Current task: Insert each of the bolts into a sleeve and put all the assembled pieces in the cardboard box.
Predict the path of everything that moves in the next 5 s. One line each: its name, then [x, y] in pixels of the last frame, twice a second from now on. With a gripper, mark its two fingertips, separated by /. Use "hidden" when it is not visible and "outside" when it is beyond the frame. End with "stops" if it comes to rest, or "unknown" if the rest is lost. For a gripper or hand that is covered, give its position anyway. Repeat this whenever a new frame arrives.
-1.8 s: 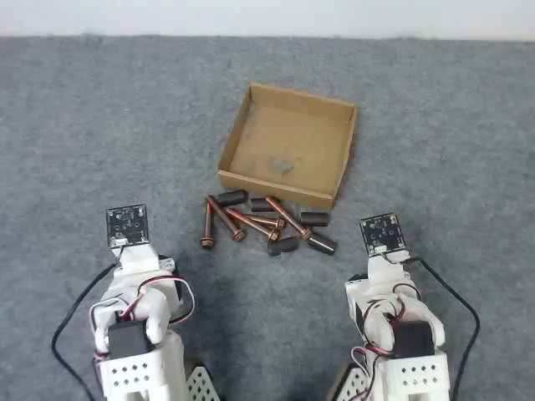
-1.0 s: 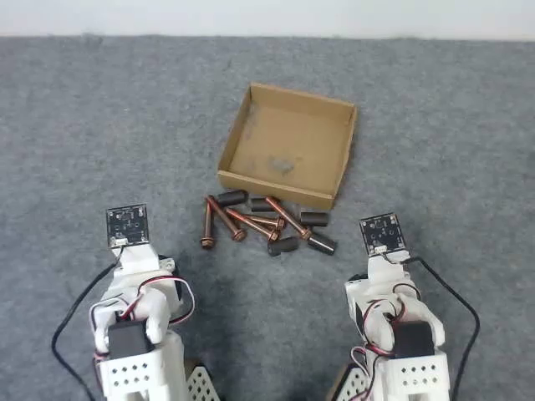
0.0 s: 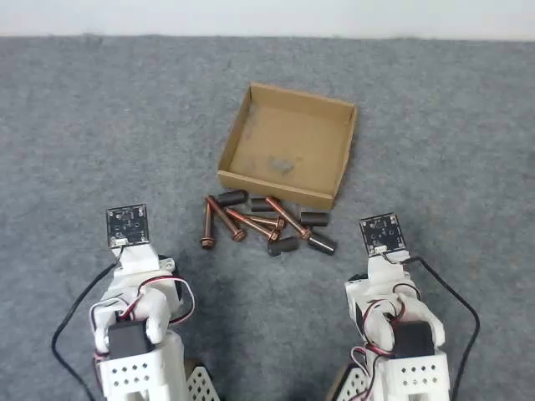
left gripper: [154, 264]/[160, 263] [149, 250]/[154, 250] [147, 239]/[152, 238] [150, 230]/[155, 229] [148, 221]/[153, 220] [155, 231]/[160, 230] [162, 237]/[168, 237] [171, 230]/[177, 230] [180, 223]/[186, 223] [176, 225]/[186, 225] [174, 228]/[191, 226]
right gripper: [361, 280]/[367, 279] [361, 280]/[367, 279] [359, 280]/[365, 279] [353, 280]/[359, 279] [349, 281]/[355, 279] [349, 281]/[355, 279] [349, 281]/[355, 279] [349, 281]/[355, 279] [349, 281]/[355, 279] [361, 272]/[366, 270] [364, 256]/[370, 255]

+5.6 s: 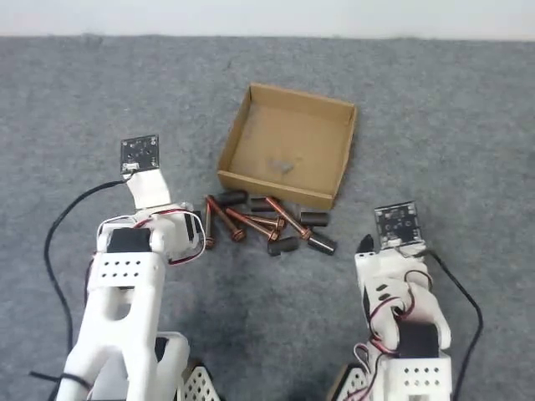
left gripper: [173, 232]/[199, 227] [173, 232]/[201, 227] [174, 234]/[201, 229] [174, 234]/[201, 230] [174, 235]/[201, 231] [174, 236]/[201, 232] [174, 237]/[201, 233] [175, 239]/[201, 235] [181, 236]/[206, 234] [191, 231]/[215, 231] [191, 225]/[211, 231]
right gripper: [366, 236]/[371, 235] [346, 235]/[351, 233] [344, 256]/[356, 250] [334, 257]/[345, 244] [325, 259]/[335, 238] [319, 257]/[329, 235] [323, 252]/[332, 238] [344, 253]/[358, 245] [352, 254]/[369, 249] stops

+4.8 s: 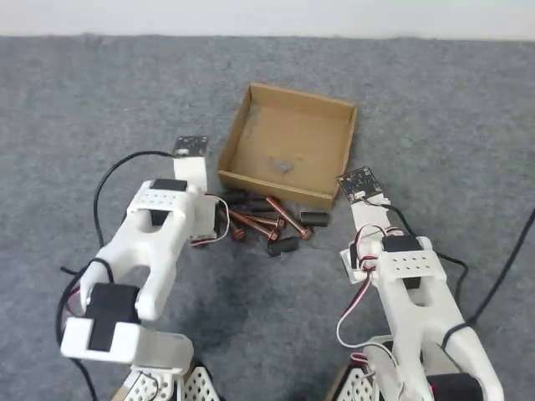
copper bolt: [206, 224] [194, 234] [191, 243] [191, 247] [191, 243] [192, 229] [191, 216] stops
left gripper: [196, 227]/[220, 230] [183, 227]/[200, 237] [174, 230]/[192, 240] [174, 236]/[195, 242] [179, 244]/[199, 247] [178, 232]/[194, 231] [175, 215]/[189, 209] [180, 201]/[197, 195] [183, 206]/[199, 195] [176, 216]/[192, 203] [173, 214]/[189, 200]

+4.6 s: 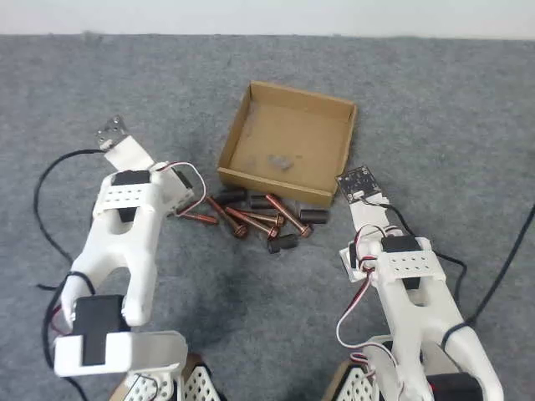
copper bolt: [191, 216] [191, 216] [190, 216] [190, 215] [191, 212] [189, 216] [182, 225] [183, 235] [188, 245] [189, 249] [189, 250]
left gripper: [175, 216]/[191, 202] [173, 214]/[189, 200] [172, 215]/[188, 201] [174, 222]/[190, 210] [173, 214]/[187, 203] [171, 216]/[183, 206] [169, 219]/[179, 212] [175, 226]/[186, 223] [182, 233]/[194, 234] [184, 237]/[196, 238] [184, 238]/[196, 239]
right gripper: [354, 256]/[370, 251] [354, 256]/[370, 251] [354, 256]/[370, 251] [354, 256]/[370, 251] [354, 256]/[370, 251] [354, 256]/[370, 251] [354, 256]/[370, 251] [354, 257]/[370, 252] [356, 258]/[372, 253] [357, 251]/[374, 246] [359, 228]/[376, 223]

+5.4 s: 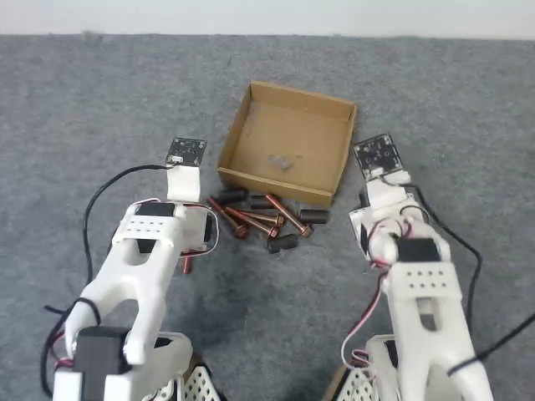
copper bolt: [189, 250] [189, 250] [189, 250] [189, 250] [189, 250] [189, 248] [189, 248] [189, 248] [190, 246] [193, 230] [187, 173]
black sleeve: [368, 203] [370, 187] [368, 163] [361, 130] [336, 108] [302, 137] [287, 174] [275, 179] [260, 187] [260, 210] [251, 214]
left gripper: [184, 238]/[196, 239] [184, 238]/[196, 239] [184, 238]/[196, 239] [184, 238]/[196, 239] [184, 238]/[196, 239] [184, 236]/[196, 237] [184, 236]/[196, 237] [184, 237]/[196, 237] [185, 235]/[196, 236] [187, 217]/[199, 218] [180, 162]/[191, 163]
right gripper: [360, 207]/[377, 203] [361, 189]/[379, 185] [358, 164]/[377, 161] [351, 130]/[371, 128] [326, 109]/[346, 106] [293, 137]/[312, 133] [278, 176]/[297, 170] [265, 182]/[285, 174] [250, 192]/[269, 182] [251, 215]/[270, 205] [242, 220]/[260, 208]

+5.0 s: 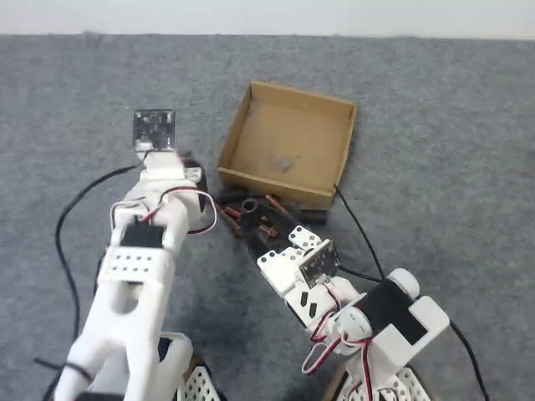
copper bolt: [187, 173] [212, 142] [230, 154] [234, 163] [232, 168] [228, 173] [233, 178] [239, 185] [242, 193] [244, 200] [244, 200]
left gripper: [180, 162]/[191, 163] [206, 131]/[218, 133] [224, 143]/[236, 146] [228, 152]/[240, 155] [226, 160]/[238, 162] [222, 167]/[234, 170] [227, 173]/[239, 175] [233, 179]/[245, 182] [235, 187]/[248, 190] [237, 194]/[250, 197] [237, 195]/[250, 197]

